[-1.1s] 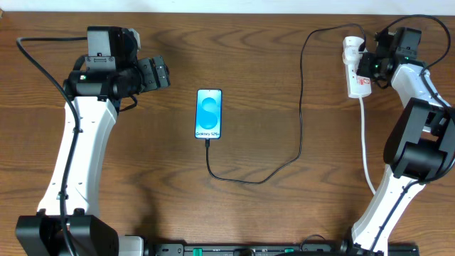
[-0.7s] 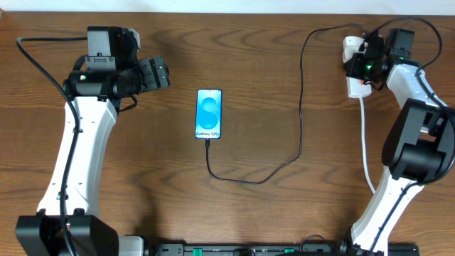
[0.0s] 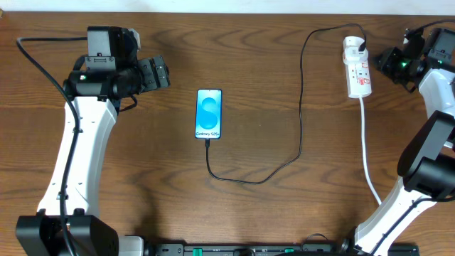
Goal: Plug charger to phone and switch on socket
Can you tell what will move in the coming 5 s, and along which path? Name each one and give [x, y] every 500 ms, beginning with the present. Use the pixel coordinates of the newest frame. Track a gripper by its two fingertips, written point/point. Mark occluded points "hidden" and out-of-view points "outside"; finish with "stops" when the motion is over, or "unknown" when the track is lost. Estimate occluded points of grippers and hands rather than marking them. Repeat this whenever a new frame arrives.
robot's left gripper: [134, 78]/[167, 71] [134, 78]/[167, 71] [134, 78]/[167, 71] [134, 78]/[167, 71] [133, 78]/[167, 71] [133, 78]/[167, 71] [133, 78]/[167, 71] [133, 78]/[167, 71] [127, 79]/[162, 72] [94, 107]/[136, 105] [117, 137]/[156, 143]
robot's right gripper: [374, 57]/[380, 61] [373, 45]/[404, 53] [347, 103]/[386, 99] [347, 137]/[390, 128] [329, 130]/[375, 109] [323, 142]/[365, 134] [320, 147]/[359, 143] stops

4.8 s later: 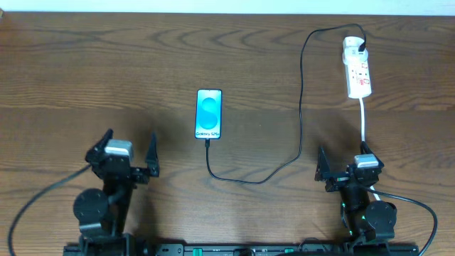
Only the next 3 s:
robot's left gripper: [114, 131]/[154, 136] [121, 142]/[158, 148] stops

